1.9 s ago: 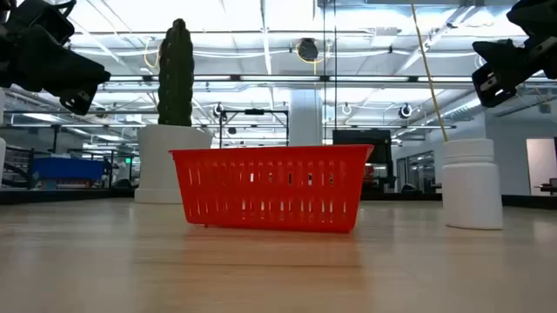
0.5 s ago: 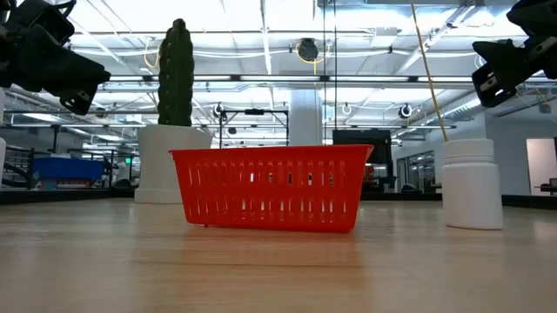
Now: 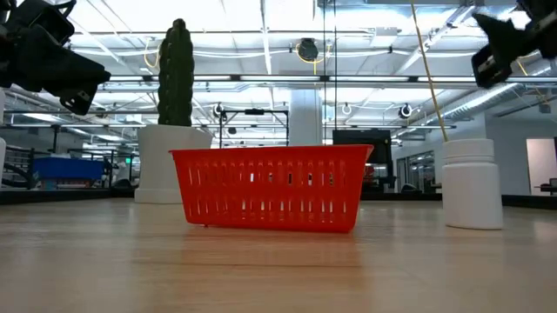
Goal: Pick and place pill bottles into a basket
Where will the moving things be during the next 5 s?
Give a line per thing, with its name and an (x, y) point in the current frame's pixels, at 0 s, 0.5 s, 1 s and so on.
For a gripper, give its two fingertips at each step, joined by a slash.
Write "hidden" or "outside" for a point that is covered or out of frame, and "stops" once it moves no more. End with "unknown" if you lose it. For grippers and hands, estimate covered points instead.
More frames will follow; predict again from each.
white pill bottle: (472, 184) (472, 184) (472, 184) (472, 184) (472, 184) (472, 184) (474, 184) (437, 135) (371, 108) (335, 127) (327, 166)
robot's right gripper: outside/(471, 17) outside outside/(402, 20) (456, 78)/(438, 109) (469, 134)/(446, 149) (472, 140)/(451, 154) (466, 143)/(455, 151) (433, 99)/(423, 108) (362, 61)/(358, 70) (341, 90)/(336, 100) (334, 137)/(329, 143)

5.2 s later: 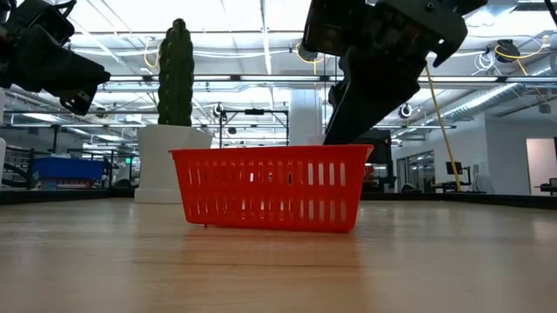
robot's right gripper: (333, 144)/(328, 150) (334, 141)/(327, 148) (352, 31)/(335, 61) outside outside outside/(554, 51) outside/(529, 95) outside/(547, 120) outside outside/(383, 2) (282, 31)/(280, 43)

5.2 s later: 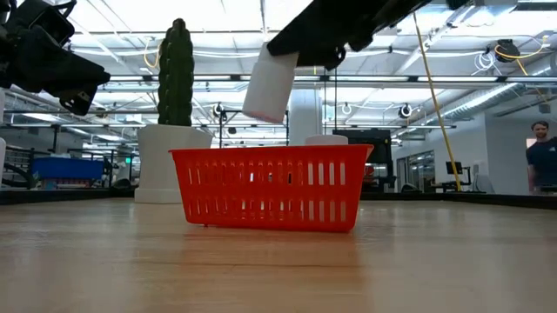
white pill bottle: (271, 83) (263, 127) (264, 166) (267, 177) (268, 180) (263, 176) (257, 174) (257, 182) stops
robot's right gripper: (276, 51)/(274, 62) (266, 97)/(264, 104) (267, 131)/(266, 135) (273, 149)/(271, 151) (268, 148)/(266, 150) (260, 141)/(259, 144) (258, 137)/(256, 142) (257, 137)/(256, 141) (288, 44)/(273, 67) outside/(520, 39) outside

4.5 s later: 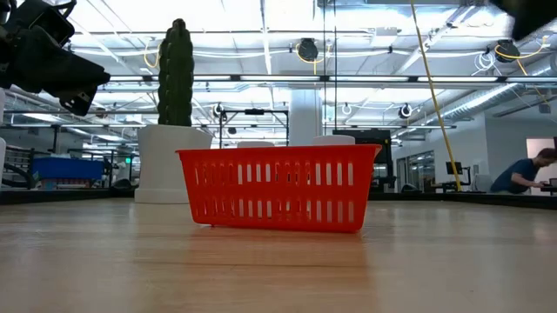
white pill bottle: hidden hidden hidden hidden hidden (458, 66) (318, 33) (291, 81) (286, 102) (286, 117) (286, 132)
robot's right gripper: outside/(520, 39) outside outside outside outside outside/(427, 18) (328, 4)/(320, 21) (306, 60)/(297, 71) (305, 79)/(295, 90) (303, 96)/(294, 104) (304, 117)/(297, 123)

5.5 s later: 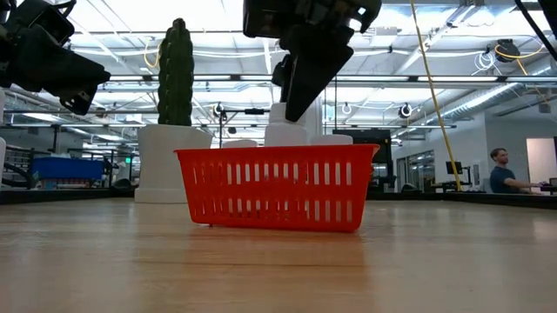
white pill bottle: (286, 148) (301, 177) stops
robot's left gripper: (109, 75)/(103, 70) (109, 75)/(103, 70) (109, 75)/(103, 70) (109, 75)/(103, 70) (109, 75)/(103, 70) (109, 75)/(103, 70) (109, 75)/(103, 70) (109, 74)/(103, 69) (115, 43)/(109, 35) outside outside
robot's right gripper: (299, 117)/(293, 125) (314, 144)/(306, 151) (312, 147)/(302, 156) (315, 146)/(302, 157) (315, 124)/(302, 137) (361, 38)/(343, 60) outside outside outside outside outside

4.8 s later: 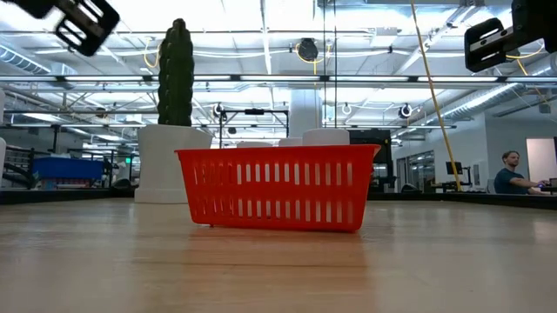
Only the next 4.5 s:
white pill bottle: (1, 165) (1, 165) (1, 165) (6, 165) (40, 142) (148, 56) (238, 70) (250, 116) (252, 146) (261, 164)
robot's left gripper: outside (99, 67)/(40, 13) (43, 166)/outside (28, 165)/outside (82, 132)/(19, 94) (186, 27)/outside (247, 56)/(240, 39) (259, 96)/(253, 86) (264, 119)/(259, 112) (272, 153)/(267, 151)

